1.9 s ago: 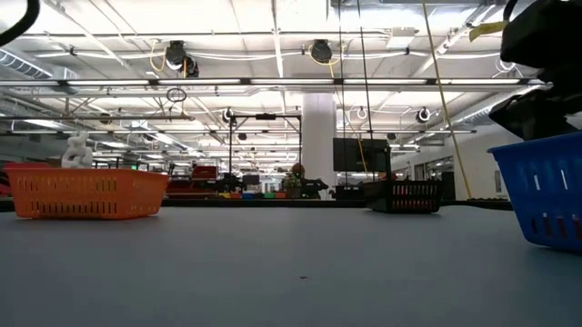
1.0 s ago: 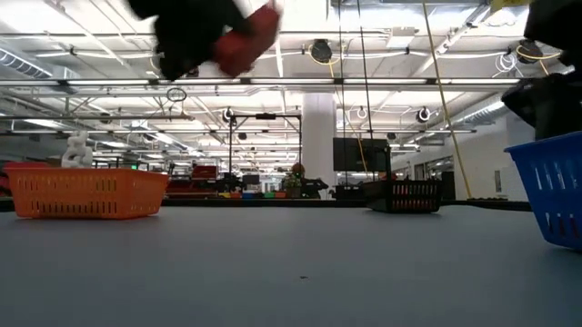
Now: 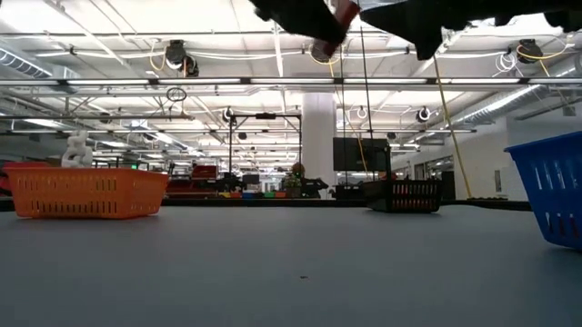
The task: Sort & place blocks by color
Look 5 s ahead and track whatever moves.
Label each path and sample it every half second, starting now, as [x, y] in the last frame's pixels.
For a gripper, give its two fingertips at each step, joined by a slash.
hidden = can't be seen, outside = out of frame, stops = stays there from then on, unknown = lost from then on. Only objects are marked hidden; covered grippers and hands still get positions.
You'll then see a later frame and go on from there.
red block: [337, 27] [350, 37] [350, 39] [347, 37] [355, 27] [352, 20] [336, 26] [338, 28] [339, 30] [359, 23] [400, 6]
robot's left gripper: [333, 31]/[341, 36] [352, 46]/[361, 54] [354, 35]/[364, 43] [350, 30]/[359, 39] [352, 23]/[362, 31] [353, 16]/[362, 24] [328, 26]/[337, 37] [330, 27]/[339, 38] [336, 29]/[345, 38] [334, 25]/[349, 39] outside/[364, 4]
robot's right gripper: outside/[367, 24] [359, 17]/[362, 36] [360, 31]/[365, 48] [362, 37]/[366, 49] [365, 52]/[366, 55] [366, 55]/[366, 56] [367, 28]/[370, 50] [356, 12]/[364, 44] [343, 28]/[349, 50] [349, 38]/[351, 42] outside

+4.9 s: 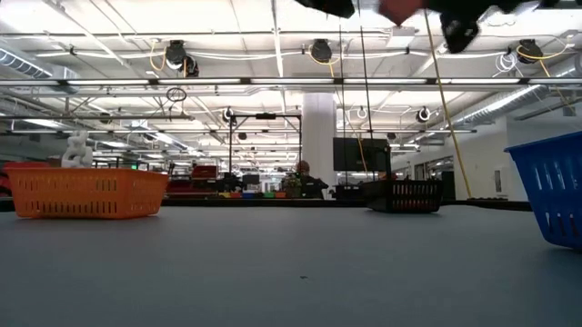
robot's left gripper: outside/[351, 14] [378, 16]/[398, 5] [375, 31]/[389, 23] [373, 34]/[387, 27] [373, 35]/[386, 28] [373, 35]/[386, 28] [373, 35]/[386, 28] [372, 36]/[385, 29] [372, 37]/[385, 31] [377, 8]/outside [314, 31]/[318, 21]
robot's right gripper: outside/[396, 2] outside outside outside outside/[542, 81] outside/[540, 93] outside outside outside outside/[463, 42] [397, 55]/[387, 74]

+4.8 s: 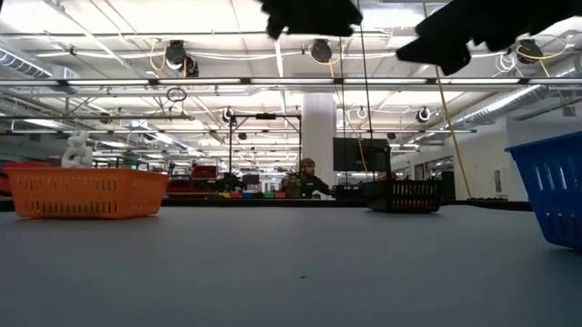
robot's left gripper: [356, 29]/[366, 18] [258, 48]/[258, 40] [190, 77]/[189, 75] [176, 79]/[176, 79] [162, 75]/[162, 74] [158, 79]/[158, 79] [156, 85]/[156, 85] stops
robot's right gripper: [419, 31]/[404, 55] [387, 61]/[379, 78] [438, 85]/[428, 102] [472, 83]/[458, 101] [480, 84]/[464, 104] [471, 80]/[457, 92] [467, 95]/[461, 99] [464, 108]/[463, 109] stops

